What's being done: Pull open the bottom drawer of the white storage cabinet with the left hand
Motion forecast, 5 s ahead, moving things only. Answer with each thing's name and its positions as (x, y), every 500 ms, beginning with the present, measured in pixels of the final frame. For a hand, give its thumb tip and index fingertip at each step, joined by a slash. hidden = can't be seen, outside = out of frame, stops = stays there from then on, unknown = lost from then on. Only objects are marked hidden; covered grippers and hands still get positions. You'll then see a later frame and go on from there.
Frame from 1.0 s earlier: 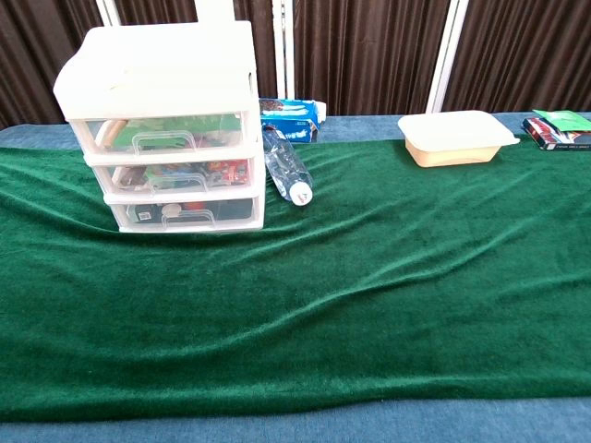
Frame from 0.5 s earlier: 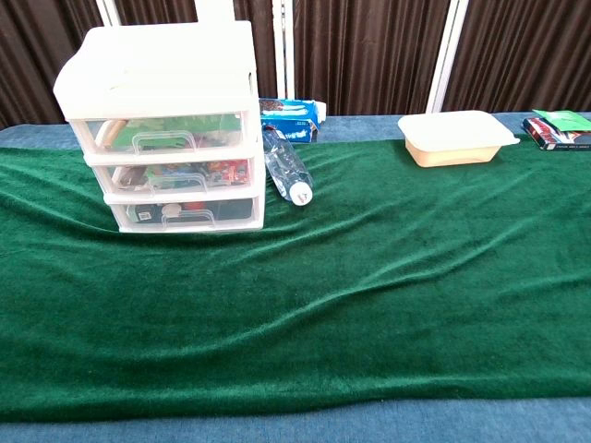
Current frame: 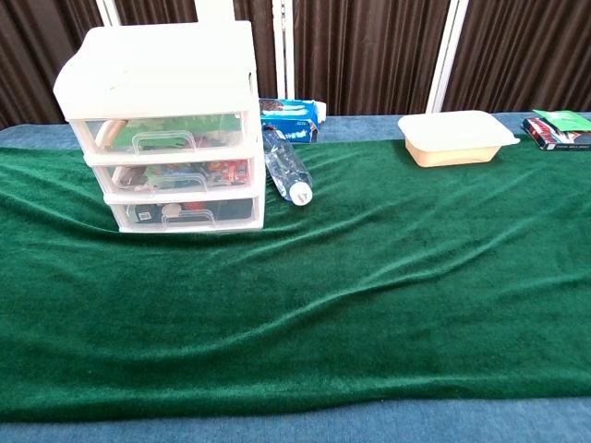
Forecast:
clear plastic drawer with colorful small items: (178, 173) (178, 173) (178, 173) (178, 173) (179, 172) (180, 172) (181, 174) (178, 180) (176, 185) (175, 188) (174, 193)
left robot hand: outside (74, 194)/(104, 159) (134, 209)/(161, 179) (160, 213)/(187, 191) (180, 209)/(203, 189) (183, 209)/(206, 191) (186, 215)/(209, 194) (181, 225)/(209, 202) (175, 232)/(206, 208) (171, 239)/(205, 213) (172, 252)/(206, 223)

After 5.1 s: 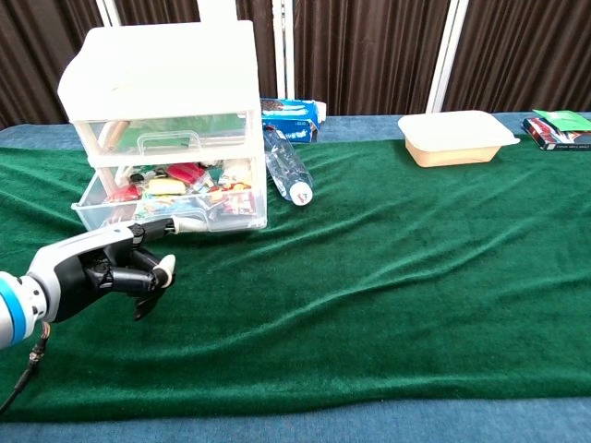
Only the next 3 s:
clear plastic drawer with colorful small items: (174, 194) (174, 198) (174, 201) (173, 202) stops
left robot hand: (172, 257)/(206, 226) (170, 264)/(206, 234) (168, 270)/(207, 238) (167, 274)/(206, 240) (165, 277)/(204, 241) (157, 291)/(198, 248) (94, 311)/(148, 239)

